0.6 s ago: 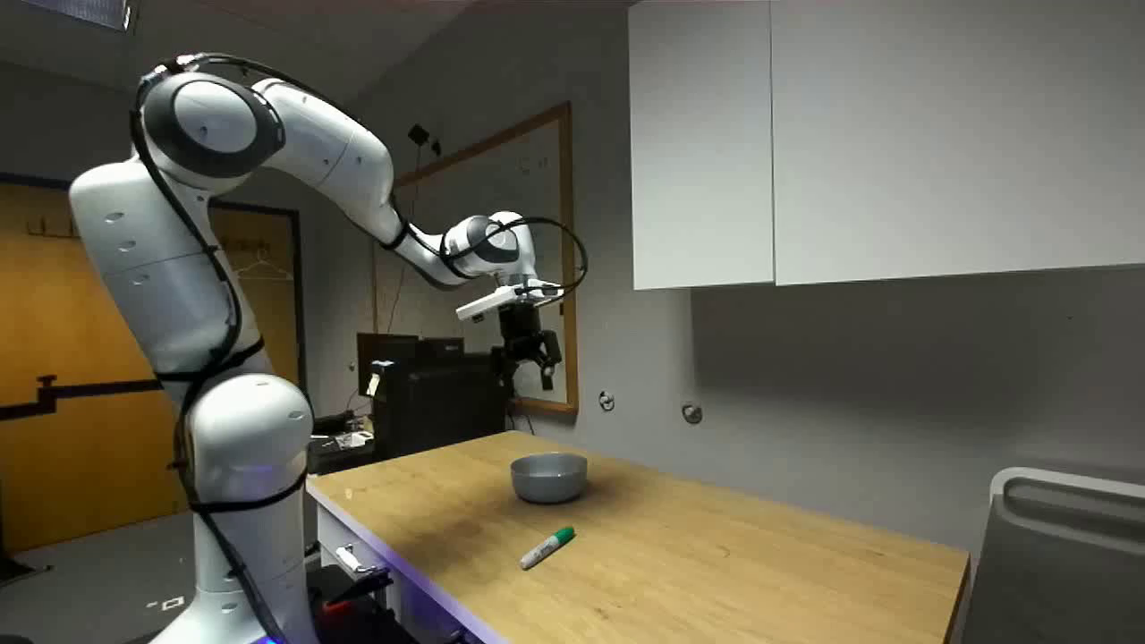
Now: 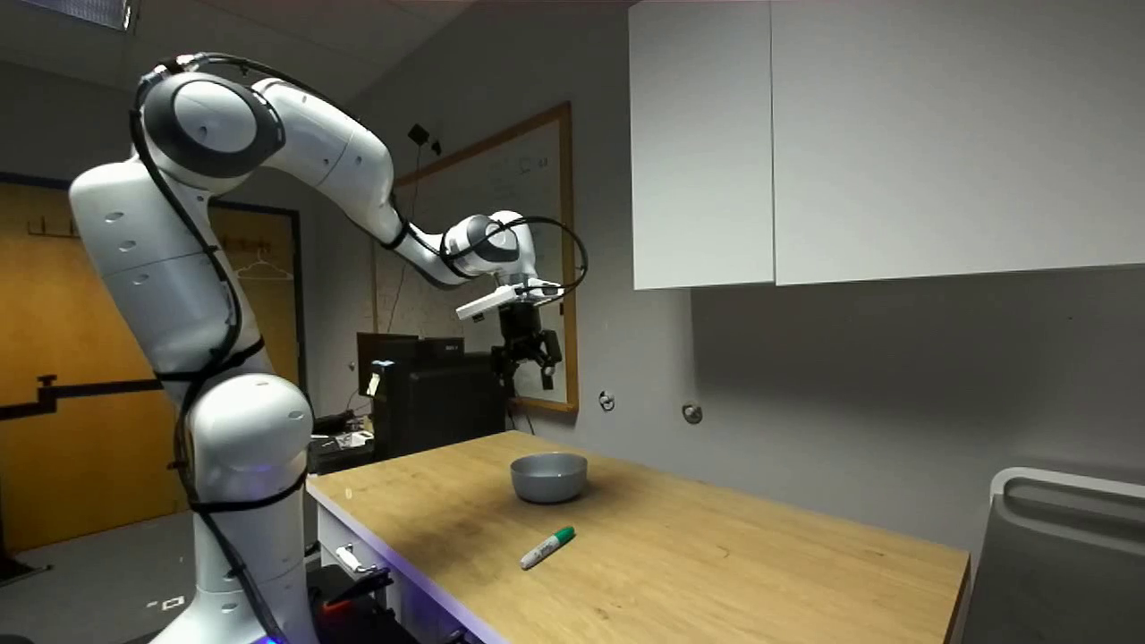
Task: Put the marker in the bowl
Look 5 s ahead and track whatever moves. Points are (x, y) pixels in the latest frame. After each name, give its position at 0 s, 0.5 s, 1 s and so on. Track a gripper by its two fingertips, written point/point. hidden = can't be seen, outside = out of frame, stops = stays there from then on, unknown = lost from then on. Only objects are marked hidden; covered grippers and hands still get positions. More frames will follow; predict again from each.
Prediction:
white marker with green cap: (547, 547) (547, 547) (547, 547) (547, 547) (547, 547) (549, 544) (554, 534) (564, 513) (579, 460) (572, 412) (564, 413)
gripper: (548, 387)/(512, 395) (561, 399)/(527, 401) (582, 454)/(555, 439) (571, 506)/(548, 483) (556, 554)/(534, 527) (553, 564)/(538, 548) (548, 553)/(546, 550) (559, 543)/(556, 540) (578, 475)/(575, 473) (568, 422)/(565, 421) (556, 429)/(554, 428)

